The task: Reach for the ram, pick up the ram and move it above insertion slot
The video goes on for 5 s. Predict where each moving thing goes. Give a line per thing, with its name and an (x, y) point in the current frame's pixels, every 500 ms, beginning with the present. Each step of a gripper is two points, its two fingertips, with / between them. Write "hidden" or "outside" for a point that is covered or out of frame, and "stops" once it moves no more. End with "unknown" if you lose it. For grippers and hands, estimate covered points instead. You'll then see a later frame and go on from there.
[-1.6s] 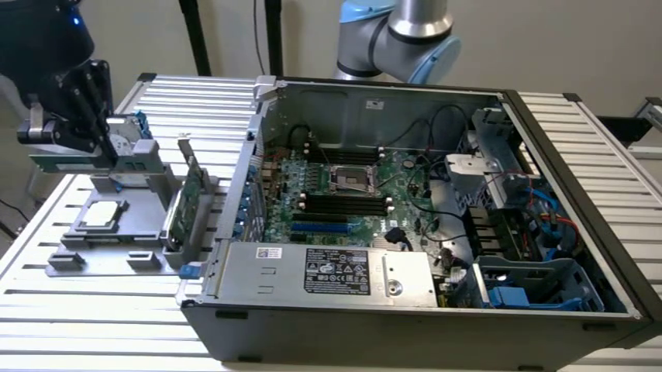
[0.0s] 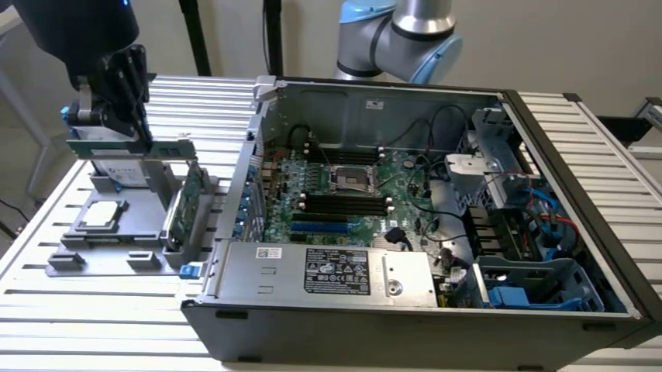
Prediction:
green RAM stick: (132, 149) (143, 146) (156, 143) (168, 140) (181, 137) (194, 134) (207, 131) (224, 129) (244, 128) (263, 126) (282, 125)
gripper: (153, 149)/(152, 152) (165, 146)/(164, 148) (177, 143)/(176, 145) (189, 140)/(189, 142) (202, 136)/(201, 139) (214, 133)/(214, 135) (228, 130)/(228, 132) (245, 128)/(245, 131) (264, 128)/(264, 130) (284, 128)/(284, 130) (303, 127)/(303, 129)

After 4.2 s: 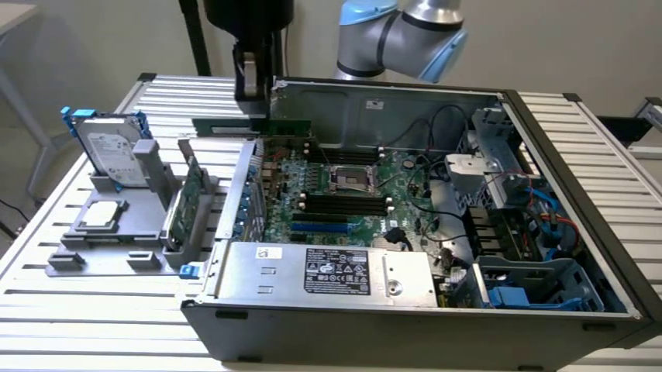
green RAM stick: (252, 127) (271, 126) (289, 125) (307, 124) (316, 119) (323, 115) (329, 113) (335, 113) (339, 112) (341, 111) (344, 111)
gripper: (272, 128)/(272, 130) (292, 127)/(292, 130) (311, 127)/(311, 129) (326, 125)/(327, 127) (334, 121)/(335, 123) (339, 115)/(339, 117) (346, 114)/(346, 116) (352, 114)/(352, 116) (355, 113)/(355, 115) stops

